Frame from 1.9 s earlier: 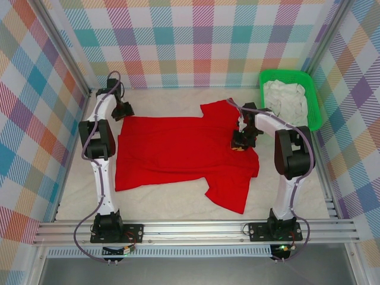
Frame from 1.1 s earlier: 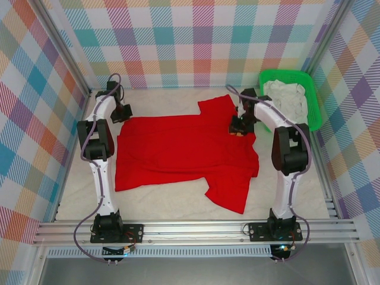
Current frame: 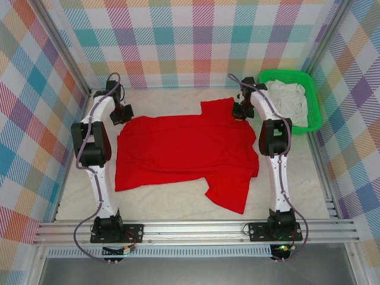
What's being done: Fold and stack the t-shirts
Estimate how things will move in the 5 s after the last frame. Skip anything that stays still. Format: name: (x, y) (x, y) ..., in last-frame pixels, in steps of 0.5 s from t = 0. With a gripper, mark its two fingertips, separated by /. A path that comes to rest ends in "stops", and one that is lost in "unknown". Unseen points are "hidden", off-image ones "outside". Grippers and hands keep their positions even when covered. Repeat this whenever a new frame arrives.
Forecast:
red t-shirt: (194, 153) (194, 154) (194, 155) (194, 155) (193, 154) (193, 152) (192, 151) (193, 157) (193, 163) (193, 169) (190, 146)
robot's left gripper: (129, 121)/(129, 121) (130, 124)/(130, 124) (130, 124)/(130, 124) (130, 124)/(130, 124) (130, 124)/(130, 124) (130, 124)/(130, 124) (128, 106)/(128, 106) (107, 81)/(107, 81) (48, 111)/(48, 111) (41, 88)/(41, 88) (100, 87)/(100, 87)
robot's right gripper: (236, 119)/(236, 120) (228, 131)/(228, 131) (226, 129)/(233, 130) (239, 114)/(246, 116) (238, 124)/(245, 126) (240, 124)/(240, 124) (241, 98)/(241, 98) (272, 72)/(273, 72) (373, 130)/(373, 130) (340, 57)/(340, 57) (251, 40)/(251, 40)

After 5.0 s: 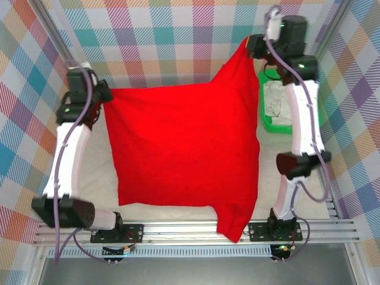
robot's left gripper: (100, 88)/(100, 88) (122, 94)/(122, 94) (122, 97)/(122, 97) (115, 98)/(115, 98) (115, 101)/(116, 101) (118, 111)/(118, 111) (122, 121)/(122, 121) (115, 134)/(125, 128) (100, 133)/(116, 123) stops
robot's right gripper: (250, 40)/(250, 40) (232, 76)/(232, 76) (233, 79)/(233, 79) (238, 85)/(238, 85) (241, 92)/(241, 92) (242, 111)/(242, 111) (241, 134)/(241, 134) (234, 149)/(240, 151) (229, 118)/(238, 119) (220, 119)/(227, 120) (217, 122)/(221, 123)

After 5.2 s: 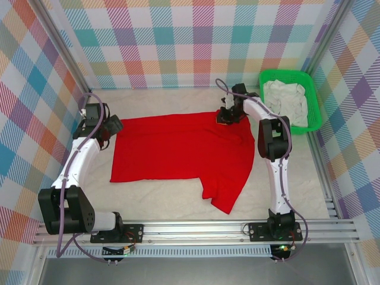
robot's left gripper: (99, 133)/(114, 124) (100, 134)/(116, 125) (101, 134)/(117, 125) (104, 143)/(118, 133) (112, 177)/(120, 169) (111, 182)/(116, 175) (112, 183)/(116, 178) (113, 181)/(113, 181) (113, 181)/(113, 181) (114, 174)/(114, 174) (113, 172)/(113, 172)
robot's right gripper: (217, 123)/(218, 123) (217, 123)/(218, 123) (204, 142)/(206, 142) (208, 134)/(215, 135) (221, 135)/(231, 135) (223, 140)/(232, 140) (224, 140)/(232, 139) (225, 134)/(233, 131) (221, 180)/(223, 168) (232, 210)/(227, 199) (234, 221)/(227, 211)

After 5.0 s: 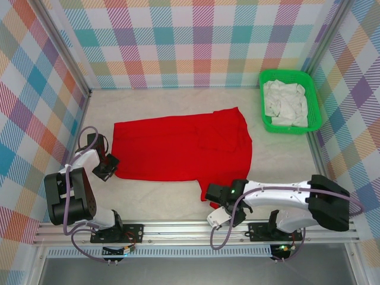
red t-shirt: (186, 152) (186, 152) (186, 150) (183, 146) (182, 142) (180, 138) stops
robot's left gripper: (113, 172)/(113, 172) (113, 172)/(113, 172) (111, 171)/(111, 171) (109, 174)/(109, 174) (106, 162)/(107, 162) (109, 154)/(109, 153) (111, 143)/(111, 143) (108, 153)/(119, 143) (107, 158)/(120, 146) (104, 155)/(118, 143) (103, 153)/(117, 141)
robot's right gripper: (233, 221)/(227, 211) (227, 213)/(227, 213) (229, 189)/(229, 189) (237, 159)/(237, 159) (236, 133)/(236, 132) (231, 112)/(231, 112) (230, 116)/(230, 116) (227, 113)/(227, 113) (222, 113)/(222, 112) (226, 114)/(231, 111) (231, 145)/(237, 144)

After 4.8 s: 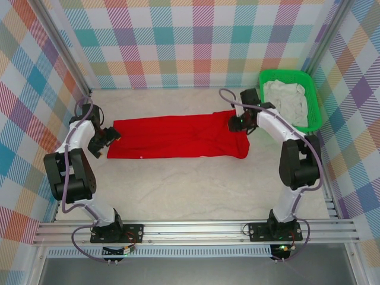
robot's left gripper: (103, 153)/(117, 141) (104, 155)/(117, 143) (113, 163)/(122, 156) (113, 163)/(121, 157) (114, 163)/(122, 157) (113, 162)/(121, 157) (109, 162)/(123, 153) (106, 158)/(122, 146) stops
robot's right gripper: (231, 128)/(237, 127) (231, 146)/(237, 146) (233, 150)/(239, 150) (241, 141)/(241, 141) (239, 139)/(241, 138) (238, 129)/(244, 127) (205, 136)/(210, 135) (209, 137)/(214, 135) (212, 137)/(212, 137) (206, 120)/(206, 119) (195, 123)/(198, 121)

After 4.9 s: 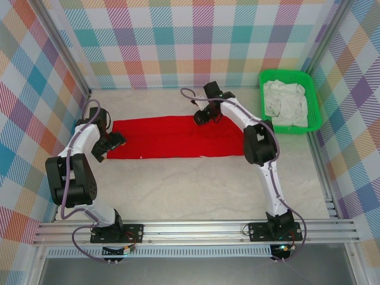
red t-shirt: (180, 137) (180, 137) (180, 137) (178, 138) (179, 139) (186, 143) (191, 154) (190, 156) (190, 155) (191, 152) (192, 151)
robot's left gripper: (106, 158)/(122, 146) (117, 140)/(119, 138) (132, 127)/(132, 127) (130, 135)/(130, 135) (136, 149)/(136, 149) (167, 168)/(167, 168) (169, 187)/(169, 187) (159, 174)/(159, 174) (166, 171)/(166, 171) (173, 176)/(173, 176) (171, 172)/(171, 172)
robot's right gripper: (196, 122)/(199, 120) (207, 109)/(207, 109) (223, 144)/(223, 144) (225, 142)/(225, 142) (223, 122)/(223, 122) (220, 115)/(220, 115) (218, 114)/(218, 114) (221, 113)/(221, 113) (214, 135)/(215, 135) (210, 129)/(210, 129) (211, 128)/(212, 128)

